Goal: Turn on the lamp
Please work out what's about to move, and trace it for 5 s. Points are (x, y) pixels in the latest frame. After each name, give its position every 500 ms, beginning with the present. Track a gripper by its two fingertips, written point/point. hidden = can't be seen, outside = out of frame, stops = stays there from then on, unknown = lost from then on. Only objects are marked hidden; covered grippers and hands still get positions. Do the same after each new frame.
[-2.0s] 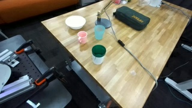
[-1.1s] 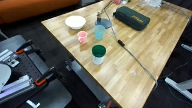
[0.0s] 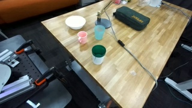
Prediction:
gripper: outside outside outside outside outside outside outside outside (97, 25)/(104, 19) (95, 25)/(102, 19) (95, 25)/(102, 19)

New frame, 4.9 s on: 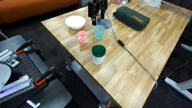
gripper: (95, 25)/(102, 19) (99, 28)/(106, 22) (107, 29)/(114, 23) (107, 30)/(114, 23) (112, 30)/(118, 24) (117, 32)/(122, 26) (117, 32)/(122, 27) (124, 36)/(126, 33) (127, 39)/(127, 39) (128, 39)/(128, 39) (125, 39)/(125, 39)

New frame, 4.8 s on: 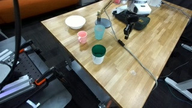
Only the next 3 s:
gripper: (126, 39)/(126, 39) (123, 40)/(123, 40) (122, 42)/(122, 42) (121, 42)/(121, 42) (122, 42)/(122, 42) (124, 37)/(124, 37) (122, 32)/(122, 32)

